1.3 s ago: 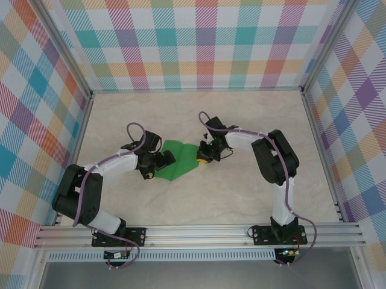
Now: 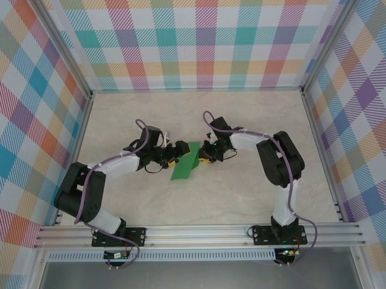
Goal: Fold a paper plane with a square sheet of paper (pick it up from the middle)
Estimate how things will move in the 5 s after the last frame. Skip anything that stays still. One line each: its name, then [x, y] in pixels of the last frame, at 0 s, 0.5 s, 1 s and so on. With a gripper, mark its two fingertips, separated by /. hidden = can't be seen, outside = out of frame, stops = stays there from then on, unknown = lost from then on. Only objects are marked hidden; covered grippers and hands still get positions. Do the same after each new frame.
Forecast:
green paper sheet: [187, 160] [190, 163] [193, 165] stops
robot's left gripper: [179, 160]/[190, 152] [171, 159]/[180, 153] [149, 167]/[160, 159] [152, 166]/[163, 159] [184, 163]/[188, 160] [189, 165]/[192, 164] stops
robot's right gripper: [199, 159]/[201, 160] [198, 152]/[202, 154] [172, 166]/[176, 167] [185, 177]/[189, 176] [201, 161]/[212, 163] [204, 167]/[214, 172] [205, 172]/[214, 176] [203, 178]/[211, 181] [200, 178]/[208, 182] [197, 172]/[205, 175] [201, 174]/[205, 176]

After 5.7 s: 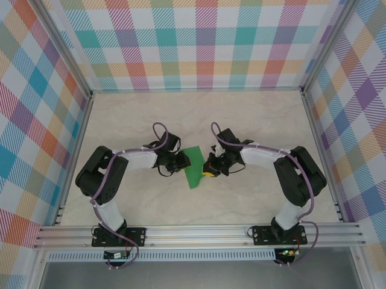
robot's left gripper: [187, 166]/[190, 165] [186, 162]/[188, 161] [185, 162]/[186, 161] [185, 161]/[186, 161] [185, 161]/[186, 161] [185, 161]/[186, 161] [185, 161]/[186, 161] [185, 161]/[186, 161] [180, 158]/[181, 157] [179, 161]/[180, 161] [189, 167]/[189, 167]
robot's right gripper: [203, 174]/[203, 174] [195, 173]/[195, 173] [191, 171]/[191, 171] [192, 171]/[192, 171] [191, 171]/[191, 171] [191, 171]/[191, 171] [191, 171]/[191, 171] [192, 171]/[192, 171] [188, 170]/[193, 172] [188, 170]/[193, 172] [192, 172]/[192, 172]

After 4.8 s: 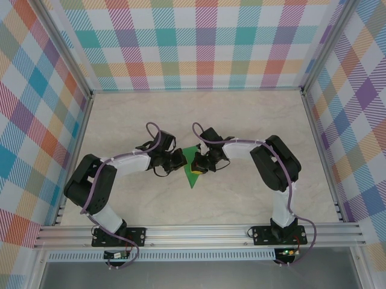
robot's left gripper: [186, 164]/[186, 164] [188, 170]/[188, 170] [187, 172]/[187, 172] [185, 171]/[185, 171] [184, 171]/[184, 171] [182, 167]/[182, 167] [182, 167]/[182, 167] [182, 161]/[183, 161] [189, 170]/[189, 170] [189, 172]/[189, 172] [184, 175]/[184, 175]
robot's right gripper: [192, 172]/[192, 172] [192, 172]/[192, 172] [193, 171]/[193, 171] [196, 169]/[196, 169] [206, 160]/[206, 160] [195, 162]/[195, 162] [195, 166]/[195, 166] stops

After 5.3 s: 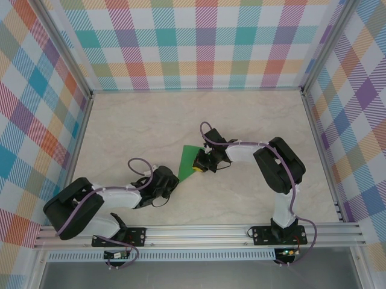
robot's left gripper: [177, 180]/[177, 180] [180, 174]/[180, 174] [182, 177]/[182, 177] [180, 179]/[180, 179] [180, 179]/[180, 179] [180, 179]/[180, 179] [181, 178]/[181, 178] [183, 175]/[185, 174] [185, 164]/[186, 163] [183, 168]/[183, 167] [182, 168]/[182, 168]
robot's right gripper: [194, 169]/[195, 169] [194, 169]/[194, 169] [194, 169]/[194, 169] [194, 168]/[194, 168] [185, 175]/[185, 175] [186, 176]/[186, 176] [199, 164]/[199, 164] [205, 156]/[211, 158] [198, 158]/[206, 164] [198, 161]/[204, 166] [196, 163]/[200, 166]

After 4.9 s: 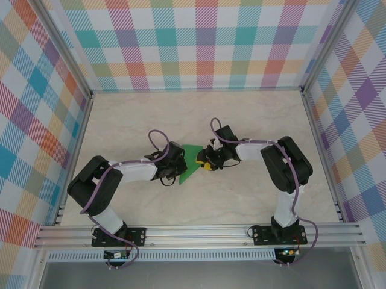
green paper sheet: [191, 161] [191, 161] [190, 159] [201, 154] [196, 155] [197, 156] [199, 156] [201, 156] stops
robot's left gripper: [182, 168]/[182, 168] [182, 168]/[182, 168] [173, 164]/[181, 160] [167, 158]/[185, 153] [164, 161]/[182, 160] [162, 162]/[179, 161] [161, 161]/[178, 161] [164, 161]/[181, 162] [178, 165]/[192, 171] [188, 164]/[196, 170] [189, 165]/[192, 168]
robot's right gripper: [196, 162]/[201, 166] [193, 164]/[196, 166] [196, 164]/[196, 164] [206, 161]/[206, 161] [194, 156]/[194, 156] [187, 160]/[187, 160] [198, 154]/[198, 154] [201, 150]/[201, 150] [201, 156]/[201, 156] [200, 156]/[200, 156] [199, 152]/[206, 159]

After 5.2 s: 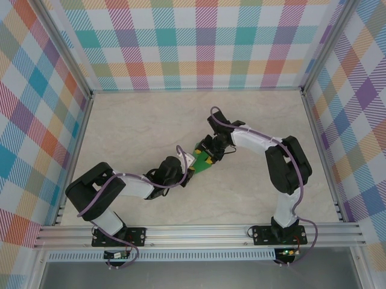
robot's left gripper: [190, 166]/[193, 169] [190, 167]/[194, 170] [191, 168]/[194, 170] [192, 169]/[193, 170] [195, 172]/[195, 172] [196, 175]/[196, 175] [196, 173]/[196, 173] [195, 173]/[196, 173] [188, 171]/[193, 170] [195, 167]/[196, 167] [194, 169]/[194, 169]
robot's right gripper: [198, 153]/[205, 160] [198, 156]/[201, 159] [198, 156]/[200, 159] [197, 156]/[201, 159] [201, 149]/[211, 156] [201, 157]/[209, 161] [201, 162]/[207, 166] stops

